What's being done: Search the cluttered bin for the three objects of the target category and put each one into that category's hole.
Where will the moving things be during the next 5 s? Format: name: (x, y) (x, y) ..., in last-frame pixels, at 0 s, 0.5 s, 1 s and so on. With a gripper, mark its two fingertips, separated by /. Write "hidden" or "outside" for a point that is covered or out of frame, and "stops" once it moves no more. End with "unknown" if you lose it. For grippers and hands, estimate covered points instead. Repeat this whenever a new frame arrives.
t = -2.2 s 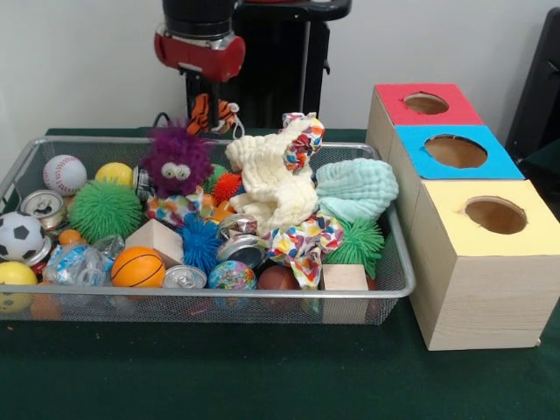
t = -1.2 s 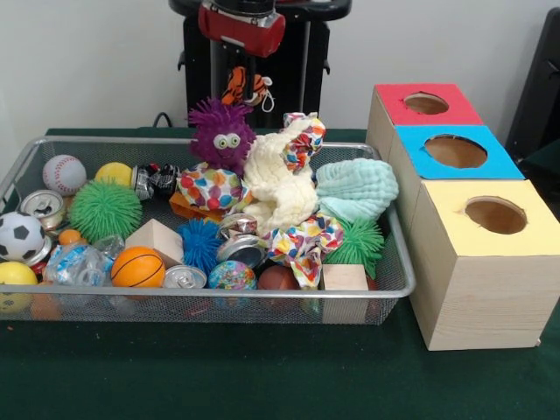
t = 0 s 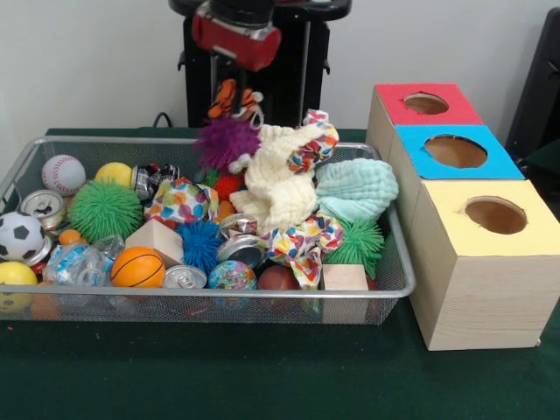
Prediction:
orange striped tiger plush: (234, 101) (145, 151) (162, 146) (182, 152) (169, 175) (142, 200) (143, 204) (147, 206) (144, 208) (139, 194) (144, 156)
purple spiky toy with eyes: (228, 144) (145, 189) (151, 185) (165, 181) (160, 185) (151, 190) (149, 193) (147, 195) (146, 196) stops
crumpled polka-dot paper: (182, 203) (156, 214) (155, 213) (161, 212) (159, 214) (157, 216) stops
gripper: (228, 105)/(224, 103) (135, 156)/(132, 154) (145, 154)/(141, 153) (178, 155)/(174, 154) (160, 183)/(156, 181) (140, 212)/(116, 201) (140, 220)/(114, 209) (144, 220)/(120, 211) (130, 220)/(128, 219) (122, 215)/(119, 214) (124, 167)/(121, 166)

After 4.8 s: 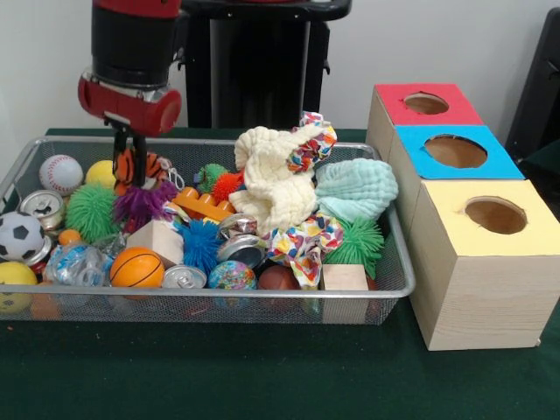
orange striped tiger plush: (140, 171) (154, 135) (210, 116) (222, 114) (197, 114) (153, 112) (139, 110) (150, 95) (157, 76) (156, 71) (158, 80)
purple spiky toy with eyes: (144, 202) (144, 193) (161, 187) (176, 180) (169, 182) (150, 187) (144, 188) (147, 186) (149, 182) stops
gripper: (123, 184)/(120, 183) (132, 147)/(129, 146) (190, 127)/(188, 126) (221, 120)/(218, 119) (188, 122)/(185, 121) (136, 119)/(134, 118) (118, 120)/(116, 118) (131, 110)/(128, 109) (140, 83)/(138, 82) (139, 81)/(136, 80) (140, 86)/(137, 85)

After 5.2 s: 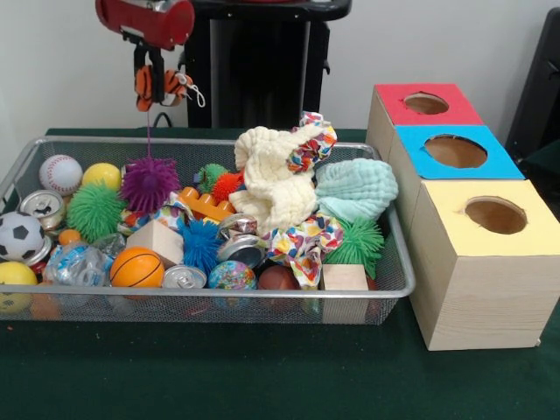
orange striped tiger plush: (162, 87) (188, 130) (192, 178) (180, 209) (169, 215) (169, 215) (169, 214) (173, 212) (181, 211) (193, 206) (199, 179)
purple spiky toy with eyes: (150, 183) (155, 185) (154, 192) (150, 196) (148, 199) (147, 199) (147, 199) stops
crumpled polka-dot paper: (156, 213) (157, 214) (158, 218) (159, 223) stops
gripper: (145, 97)/(142, 96) (174, 139)/(172, 138) (184, 194)/(181, 193) (164, 226)/(162, 225) (167, 236)/(139, 229) (166, 237)/(138, 230) (168, 236)/(140, 229) (174, 226)/(144, 222) (175, 229)/(159, 227) (181, 228)/(179, 227) (183, 201)/(181, 201)

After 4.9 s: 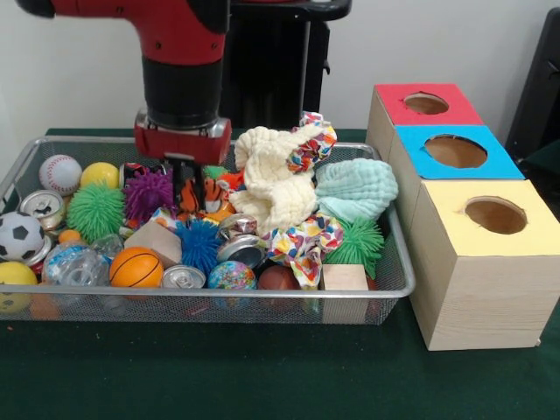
orange striped tiger plush: (200, 195) (196, 113) (195, 77) (231, 87) (278, 84) (307, 66) (340, 57) (364, 58) (383, 67) (399, 68) (405, 60)
gripper: (185, 210)/(184, 210) (177, 126)/(175, 126) (176, 85)/(174, 84) (215, 94)/(214, 94) (257, 91)/(256, 90) (290, 69)/(289, 68) (320, 57)/(319, 56) (347, 59)/(347, 58) (365, 71)/(365, 70) (389, 69)/(389, 68) (393, 60)/(393, 59)

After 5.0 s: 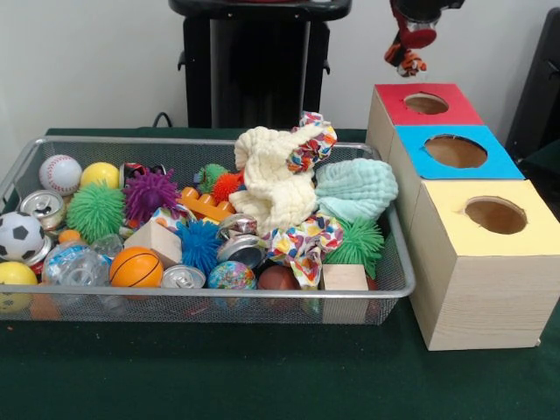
orange striped tiger plush: (405, 60) (376, 45) (366, 47) (388, 57) (404, 66) (412, 78) (420, 85) (431, 89) (429, 95) (423, 99) (422, 98)
gripper: (390, 57)/(390, 56) (361, 40)/(360, 38) (353, 43)/(352, 41) (373, 53)/(372, 52) (389, 67)/(389, 66) (395, 78)/(395, 77) (403, 82)/(403, 81) (416, 84)/(415, 83) (409, 94)/(409, 92) (404, 101)/(399, 91) (403, 104)/(394, 84)

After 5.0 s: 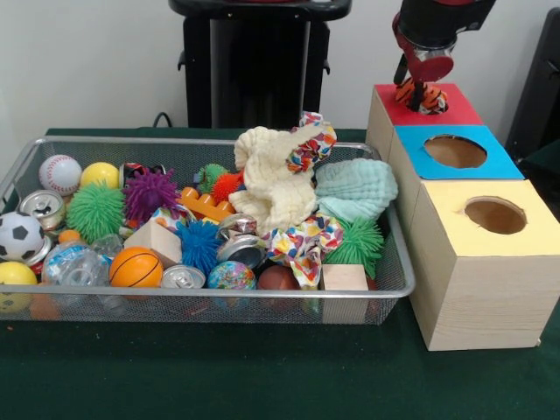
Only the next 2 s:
gripper: (403, 105)/(394, 84) (397, 100)/(389, 79) (384, 100)/(377, 78) (353, 96)/(346, 74) (308, 93)/(302, 71)

